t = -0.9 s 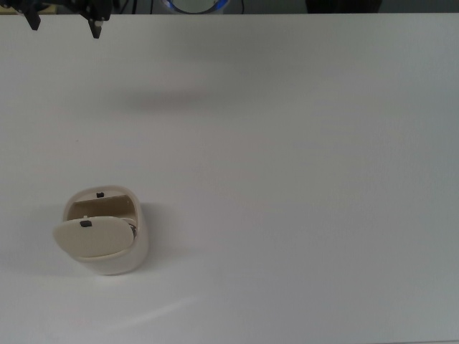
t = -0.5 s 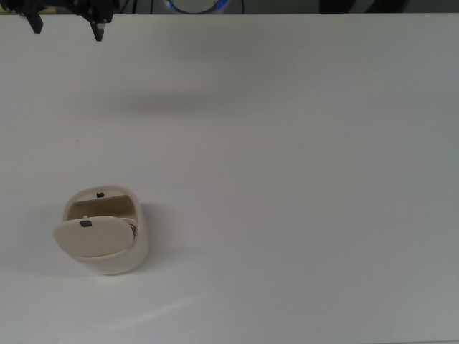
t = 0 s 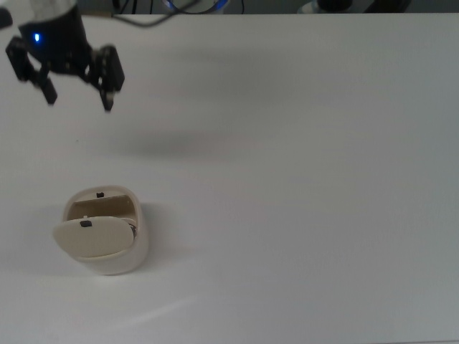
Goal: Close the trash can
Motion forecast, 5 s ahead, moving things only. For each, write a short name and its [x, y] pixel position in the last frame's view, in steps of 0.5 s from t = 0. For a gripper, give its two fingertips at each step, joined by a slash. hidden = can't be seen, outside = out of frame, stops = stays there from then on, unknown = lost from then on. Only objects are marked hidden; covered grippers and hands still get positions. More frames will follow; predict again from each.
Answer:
cream trash can lid: [94, 236] [94, 236] [94, 236] [94, 236] [94, 236] [95, 228] [99, 224] stops
gripper: [56, 103]/[107, 109] [30, 145]/[85, 156] [25, 202]/[79, 216] [56, 223]/[86, 229] [73, 236]/[74, 237] [84, 227]/[84, 227] [104, 211]/[104, 211] [107, 209]/[107, 209] [107, 209]/[108, 209] [90, 194]/[112, 197] [70, 124]/[121, 131]

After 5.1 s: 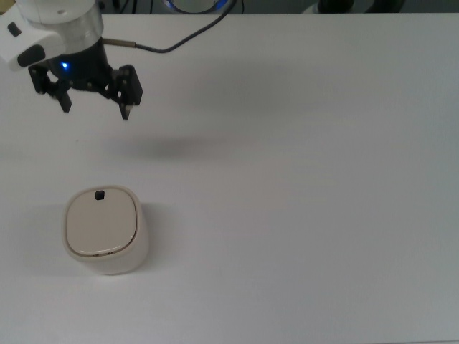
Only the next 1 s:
gripper: [71, 110]/[124, 117] [72, 81]/[125, 88] [55, 69]/[109, 77]

